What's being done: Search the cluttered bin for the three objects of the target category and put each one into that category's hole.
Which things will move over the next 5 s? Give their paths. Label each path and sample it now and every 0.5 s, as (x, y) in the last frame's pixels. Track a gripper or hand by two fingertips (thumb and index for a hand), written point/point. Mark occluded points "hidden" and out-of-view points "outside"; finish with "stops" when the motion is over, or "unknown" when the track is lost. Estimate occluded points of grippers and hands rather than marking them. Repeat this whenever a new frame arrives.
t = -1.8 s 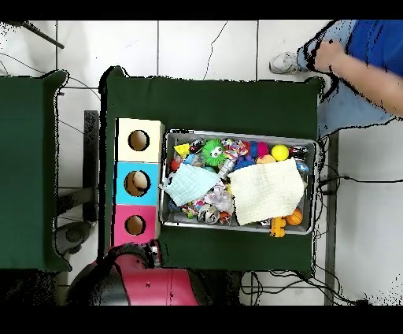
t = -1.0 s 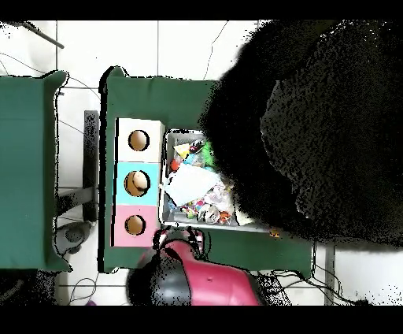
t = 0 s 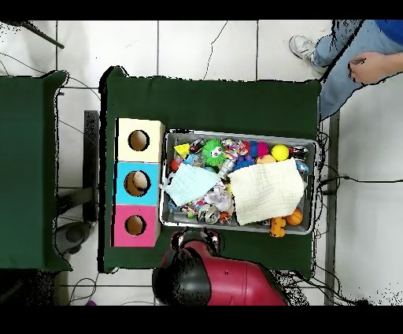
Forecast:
human hand: (353, 60)/(349, 66) (369, 29)/(365, 37) outside outside outside outside outside outside outside outside outside
gripper: (194, 228)/(208, 228) (191, 231)/(204, 230) (187, 233)/(200, 231) (183, 240)/(195, 237) (185, 246)/(197, 243) (193, 248)/(204, 245) (196, 251)/(208, 249) (200, 258)/(212, 255) (203, 256)/(215, 254) (205, 255)/(217, 253) (207, 256)/(219, 254)

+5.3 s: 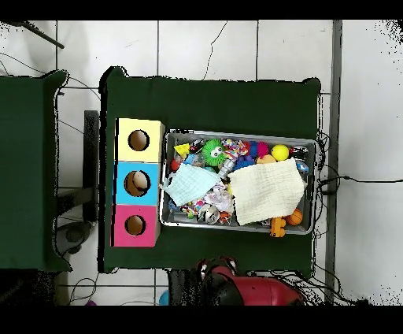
gripper: (209, 258)/(221, 256) (212, 260)/(225, 258) (214, 256)/(227, 254) (214, 253)/(226, 251) (213, 252)/(225, 250) (216, 250)/(228, 248) (218, 249)/(230, 248) (208, 251)/(219, 248) (203, 249)/(214, 246) (211, 247)/(222, 245) (219, 246)/(230, 244)

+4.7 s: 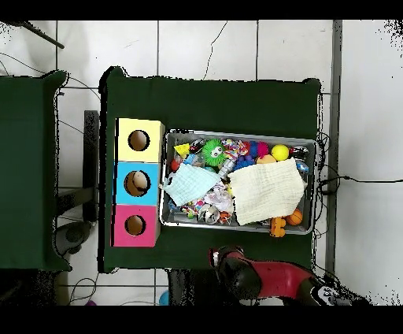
gripper: (215, 248)/(227, 246) (221, 243)/(232, 241) (220, 239)/(231, 236) (216, 244)/(227, 241) (215, 248)/(225, 245) (216, 248)/(226, 246) (216, 248)/(227, 245) (225, 245)/(236, 242) (231, 242)/(243, 240) (227, 238)/(239, 236) (221, 237)/(233, 235)

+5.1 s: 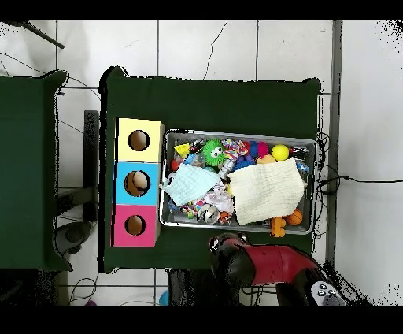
gripper: (221, 236)/(233, 234) (218, 232)/(230, 229) (220, 225)/(232, 222) (218, 225)/(229, 223) (218, 225)/(229, 223) (218, 225)/(229, 223) (216, 225)/(228, 223) (216, 225)/(228, 223) (219, 220)/(231, 218) (219, 215)/(231, 213) (221, 203)/(233, 202)

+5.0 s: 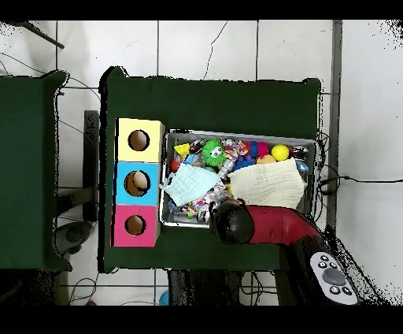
gripper: (220, 204)/(233, 203) (222, 195)/(235, 194) (220, 196)/(232, 195) (216, 195)/(228, 194) (219, 196)/(231, 195) (226, 197)/(239, 195) (223, 197)/(235, 195) (219, 197)/(231, 195) (216, 198)/(228, 196) (215, 203)/(226, 201) (221, 205)/(233, 203)

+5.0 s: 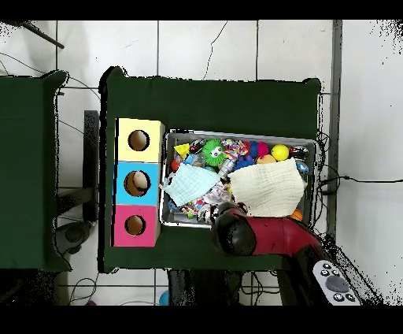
gripper: (221, 205)/(233, 203) (221, 204)/(233, 202) (215, 205)/(227, 202) (211, 205)/(223, 202) (213, 207)/(225, 205) (221, 211)/(233, 209) (218, 215)/(231, 213) (217, 215)/(229, 213) (218, 215)/(230, 213) (222, 215)/(234, 214) (222, 217)/(234, 215)

